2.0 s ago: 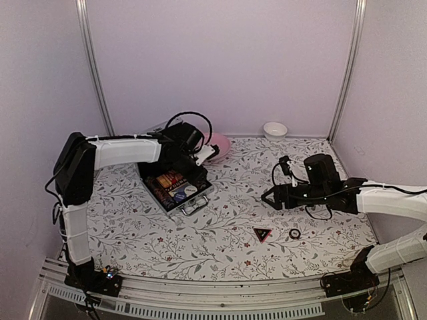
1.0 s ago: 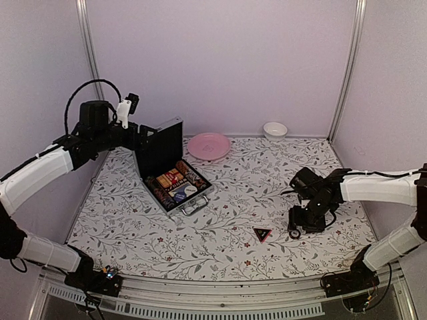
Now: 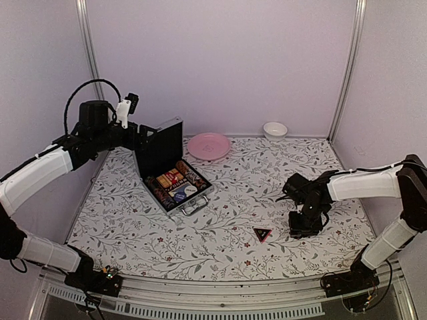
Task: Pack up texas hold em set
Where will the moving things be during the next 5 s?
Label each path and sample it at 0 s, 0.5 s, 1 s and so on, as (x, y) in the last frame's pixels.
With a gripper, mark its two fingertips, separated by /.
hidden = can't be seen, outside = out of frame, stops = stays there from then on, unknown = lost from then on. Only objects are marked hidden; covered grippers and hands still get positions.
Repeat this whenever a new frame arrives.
round black poker chip: (294, 234) (290, 230) (269, 223) (240, 229) (231, 230) (229, 229) (228, 229) (228, 228) (228, 227) (227, 223) (226, 205)
robot's left gripper: (137, 127)/(156, 132) (139, 127)/(157, 131) (169, 168)/(181, 167) (202, 206)/(211, 201) (221, 224)/(226, 218) (225, 225)/(228, 220) (224, 226)/(227, 221) (224, 227)/(228, 223) (227, 227)/(229, 224) (229, 227)/(230, 227) (223, 205)/(223, 205)
robot's right gripper: (291, 236)/(302, 236) (287, 231)/(297, 231) (268, 224)/(278, 223) (236, 232)/(245, 228) (229, 234)/(237, 230) (228, 235)/(236, 230) (228, 234)/(235, 229) (227, 234)/(235, 229) (227, 233)/(234, 228) (227, 233)/(235, 228) (224, 222)/(241, 211)

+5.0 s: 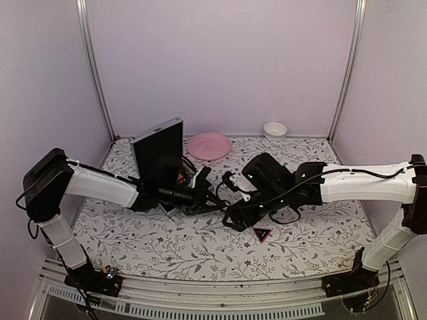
round black poker chip: (225, 205) (200, 165) (203, 184) (202, 184) (203, 182) (202, 184) hidden hidden (201, 184) stops
robot's left gripper: (223, 205)/(223, 205) (198, 164)/(199, 165) (202, 184)/(203, 185) (203, 184)/(204, 185) (202, 181)/(203, 182) (201, 183)/(202, 184) (200, 185)/(201, 186) (198, 182)/(202, 186) (194, 149)/(203, 157) (128, 123)/(144, 125) (109, 124)/(125, 122)
robot's right gripper: (224, 222)/(241, 211) (247, 182)/(266, 178) (255, 180)/(272, 180) (254, 178)/(270, 178) (253, 178)/(270, 178) (253, 178)/(269, 178) (253, 179)/(268, 179) (253, 180)/(268, 180) (256, 185)/(273, 184) (254, 218)/(276, 216) (253, 232)/(275, 228)

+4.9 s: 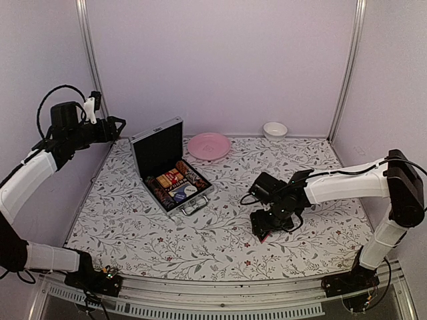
black and red triangular button: (262, 234) (262, 234) (262, 234) (262, 235) (262, 235) (259, 234) (241, 220) (212, 206) (187, 193) (176, 183) (174, 181)
robot's right gripper: (253, 231)/(275, 228) (254, 234)/(274, 230) (255, 235)/(273, 231) (254, 235)/(273, 231) (253, 234)/(272, 229) (253, 233)/(270, 228) (234, 217)/(250, 213) (195, 197)/(210, 192) (169, 180)/(183, 175) (172, 179)/(185, 174) (169, 179)/(181, 173)

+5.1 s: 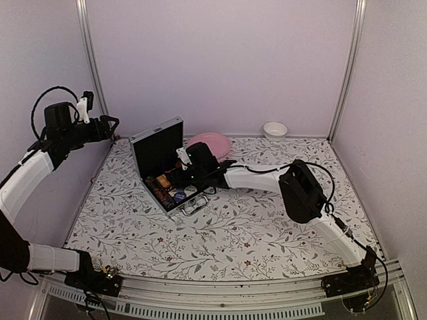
aluminium poker case: (169, 169) (169, 169) (169, 169) (169, 169) (170, 169) (170, 169) (177, 184) stops
robot's left gripper: (102, 124)/(118, 121) (103, 124)/(118, 121) (104, 123)/(118, 121) (116, 123)/(128, 122) (131, 119)/(142, 116) (143, 133)/(154, 127) (171, 162)/(181, 160) (169, 166)/(183, 168) (165, 165)/(177, 166) (171, 184)/(178, 186) (170, 184)/(178, 186)
robot's right gripper: (168, 178)/(180, 173) (165, 176)/(178, 170) (164, 174)/(180, 166) (199, 151)/(219, 143) (268, 165)/(287, 165) (272, 162)/(291, 163) (272, 162)/(290, 164) (263, 166)/(278, 168) (215, 189)/(227, 189) (194, 194)/(205, 194) (191, 200)/(202, 200)

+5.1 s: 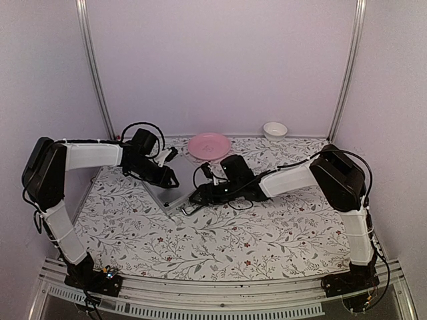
robot's right gripper: (190, 201)/(201, 201) (185, 203)/(198, 202) (184, 205)/(195, 205) (184, 204)/(196, 205) (180, 197)/(191, 199) (182, 196)/(194, 198) (188, 198)/(201, 199) (188, 203)/(201, 203) (186, 205)/(198, 206) (183, 201)/(194, 203) (182, 200)/(193, 202)

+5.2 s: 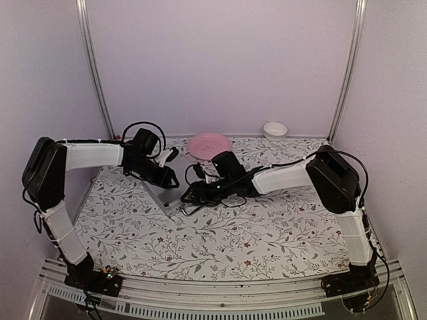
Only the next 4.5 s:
robot's right gripper: (182, 200)/(193, 202) (182, 199)/(193, 202) (182, 199)/(193, 201) (179, 187)/(190, 190) (190, 201)/(198, 202) (192, 202)/(197, 202) (195, 205)/(197, 205) (193, 205)/(196, 205) (192, 204)/(194, 203) (191, 202)/(197, 200)

